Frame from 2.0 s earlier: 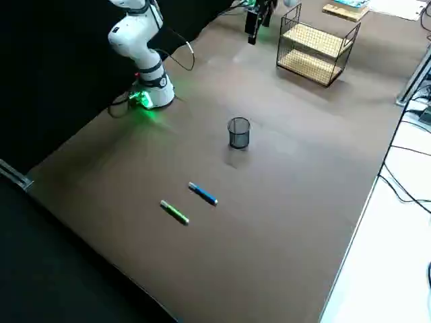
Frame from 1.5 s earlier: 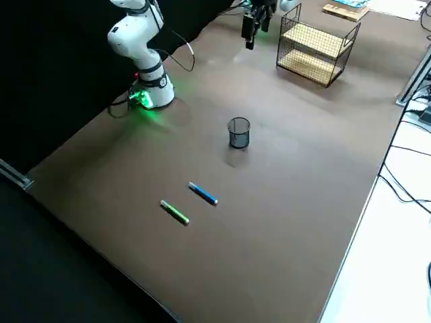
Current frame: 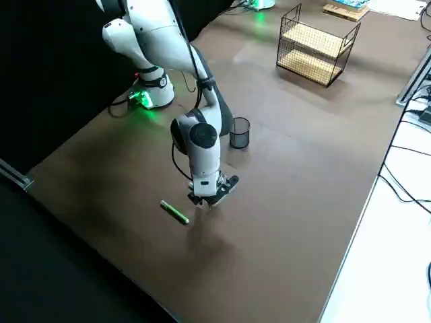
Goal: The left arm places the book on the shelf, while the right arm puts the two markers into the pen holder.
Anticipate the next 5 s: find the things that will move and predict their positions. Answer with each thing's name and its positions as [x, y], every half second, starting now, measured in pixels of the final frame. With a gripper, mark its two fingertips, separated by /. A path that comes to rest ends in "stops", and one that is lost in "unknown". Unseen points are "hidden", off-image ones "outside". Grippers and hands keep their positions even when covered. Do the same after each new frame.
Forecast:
blue marker: [203, 193] [201, 193] [200, 193] hidden hidden hidden hidden [248, 114] [244, 124] [240, 134] [240, 134]
blue and white book: [350, 0] [350, 0] [350, 0] [350, 0] [350, 0] hidden hidden hidden hidden [333, 5] [328, 12]
left gripper: [198, 203]/[209, 189] [199, 200]/[207, 191] [200, 198]/[204, 192] [213, 156]/[217, 153] [228, 109]/[232, 107] [236, 103]/[241, 102] [243, 103]/[248, 104] [248, 104]/[254, 107] [248, 108]/[255, 115] [245, 112]/[255, 123] [220, 122]/[232, 128]

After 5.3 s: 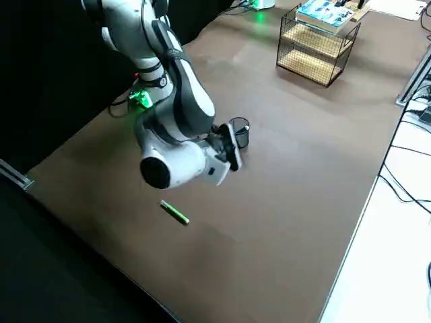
green marker: [174, 212] [174, 212] [174, 212] [174, 212] [174, 212] hidden hidden hidden [242, 127] [239, 133] [237, 137]
blue and white book: [325, 15] [323, 20] [322, 24] [322, 29] [321, 34] stops
left gripper: [207, 127]/[220, 131] [186, 158]/[201, 161] [181, 178]/[193, 179] [177, 197]/[185, 195] [173, 216]/[178, 211] [198, 183]/[203, 179] [223, 150]/[227, 147] [246, 119]/[250, 118] [243, 116]/[248, 118] [241, 114]/[249, 120] [241, 111]/[251, 118]
right gripper: [338, 5]/[339, 13] [335, 10]/[336, 17] [334, 15]/[335, 22] [334, 20]/[334, 27] [333, 25]/[334, 32] outside outside outside outside outside outside

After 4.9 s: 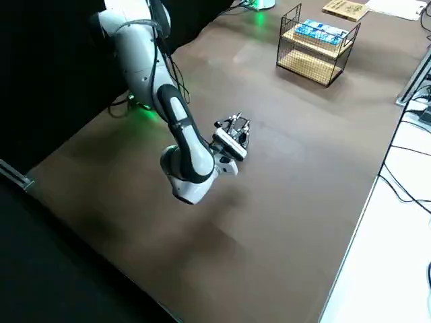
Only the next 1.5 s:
left gripper: [240, 113]/[249, 121] [243, 104]/[255, 108] [248, 95]/[261, 94] [257, 81]/[271, 73]

